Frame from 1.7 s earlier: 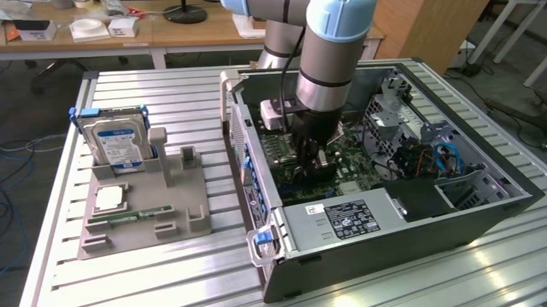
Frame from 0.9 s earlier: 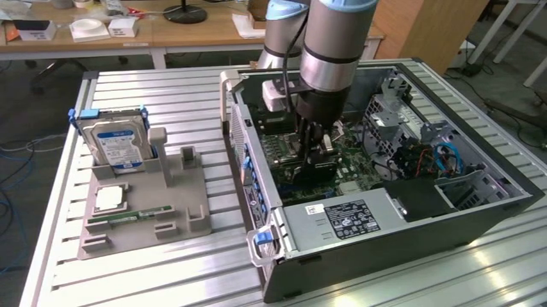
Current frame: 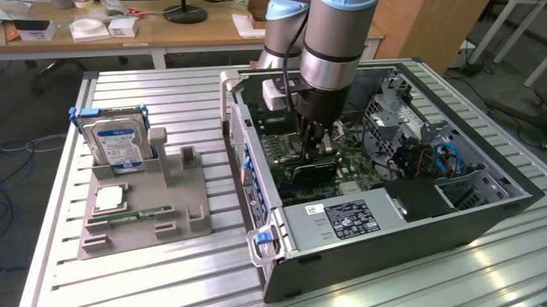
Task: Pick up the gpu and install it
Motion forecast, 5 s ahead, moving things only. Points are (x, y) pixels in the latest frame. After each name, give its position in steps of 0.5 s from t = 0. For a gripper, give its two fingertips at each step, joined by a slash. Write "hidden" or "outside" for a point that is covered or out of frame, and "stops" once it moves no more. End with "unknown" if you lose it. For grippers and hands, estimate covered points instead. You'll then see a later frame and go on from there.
gripper: (306, 162)/(306, 164) (306, 163)/(306, 163) (306, 163)/(306, 163) (306, 163)/(306, 163) (306, 162)/(306, 162) (306, 159)/(306, 159) (304, 160)/(304, 160) (296, 161)/(296, 161) (289, 163)/(289, 163) (281, 163)/(281, 163) (275, 160)/(275, 161)

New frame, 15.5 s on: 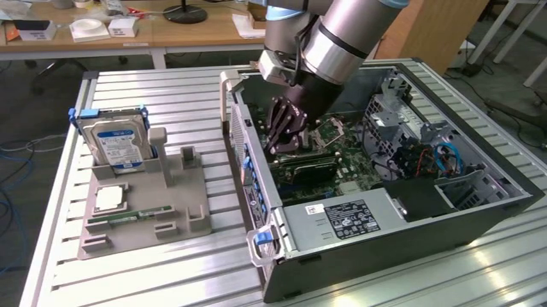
gripper: (267, 160)/(267, 161) (267, 161)/(267, 161) (266, 161)/(266, 161) (266, 162)/(266, 162) (269, 164)/(269, 164) (272, 165)/(272, 165) (274, 169)/(274, 169) (275, 173)/(275, 173) stops

